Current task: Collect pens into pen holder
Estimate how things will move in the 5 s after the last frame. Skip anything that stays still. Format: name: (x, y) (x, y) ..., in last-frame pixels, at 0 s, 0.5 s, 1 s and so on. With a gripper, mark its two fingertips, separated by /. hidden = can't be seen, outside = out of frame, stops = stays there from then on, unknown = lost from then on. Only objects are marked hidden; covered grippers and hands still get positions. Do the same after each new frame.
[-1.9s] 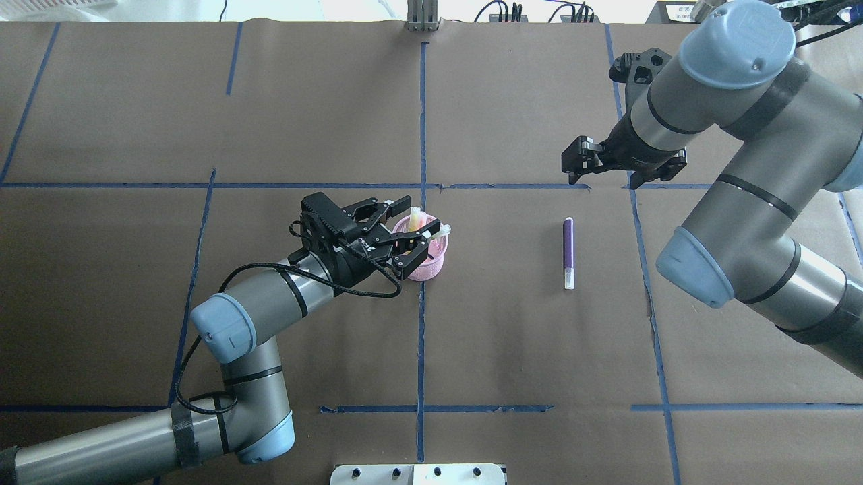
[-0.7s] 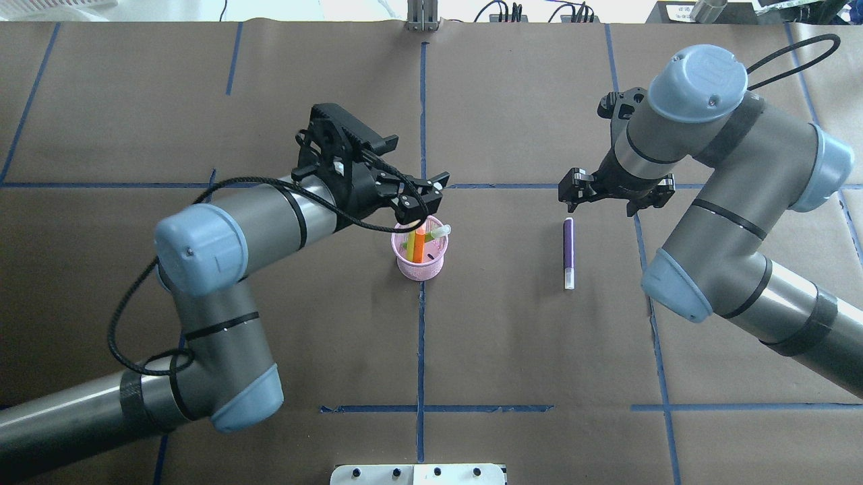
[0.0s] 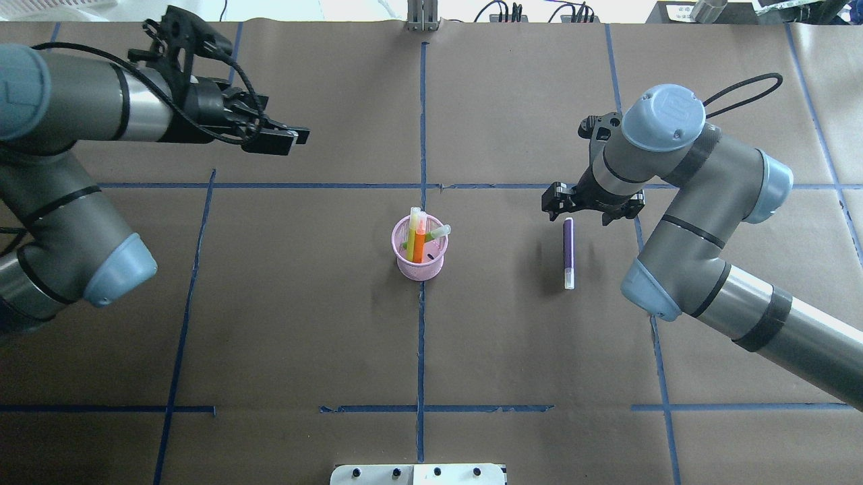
purple pen: (569, 253) (569, 253) (569, 253) (569, 253) (572, 253) (573, 246) (547, 192) (479, 143) (448, 159) (431, 186) (423, 208)
robot's left gripper: (271, 105)/(309, 136) (206, 102)/(241, 129) (184, 103)/(217, 131) (182, 104)/(215, 133) (181, 105)/(214, 134) (181, 105)/(214, 134) (177, 108)/(210, 137) (167, 105)/(200, 134) (159, 105)/(190, 132) (150, 114)/(182, 140) (147, 117)/(178, 143)
robot's right gripper: (554, 216)/(602, 220) (549, 230)/(597, 233) (550, 236)/(597, 239) (557, 238)/(588, 240) (566, 239)/(580, 239) (566, 229)/(576, 229) (542, 176)/(553, 177) (474, 118)/(485, 117) (427, 146)/(439, 144) (421, 176)/(432, 174) (415, 187)/(426, 184)

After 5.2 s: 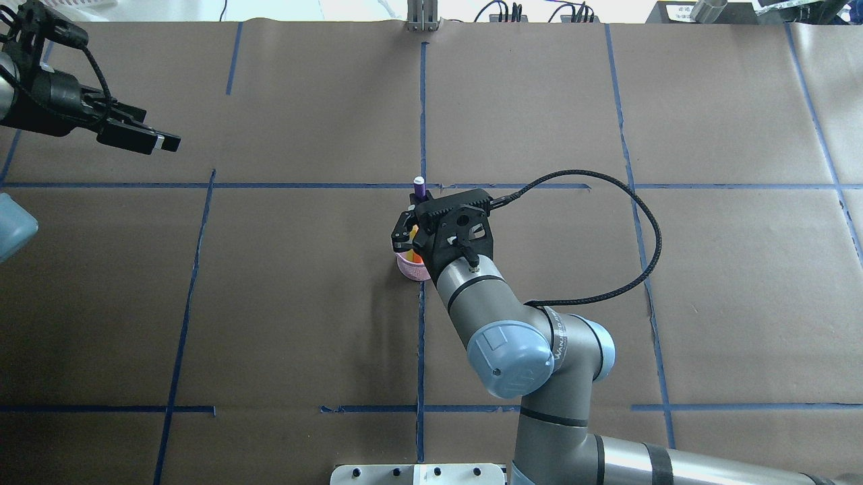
purple pen: (421, 217) (418, 233) hidden (411, 253) stops
robot's left gripper: (147, 118)/(179, 144) (147, 119)/(179, 145) (147, 120)/(178, 145) (127, 109)/(159, 135) (27, 81)/(65, 108) outside outside outside outside stops
robot's right gripper: (414, 198)/(425, 196) (410, 214)/(425, 210) (380, 219)/(431, 204) (390, 180)/(448, 162) (526, 133)/(584, 120) (745, 108)/(806, 93) outside outside outside outside outside

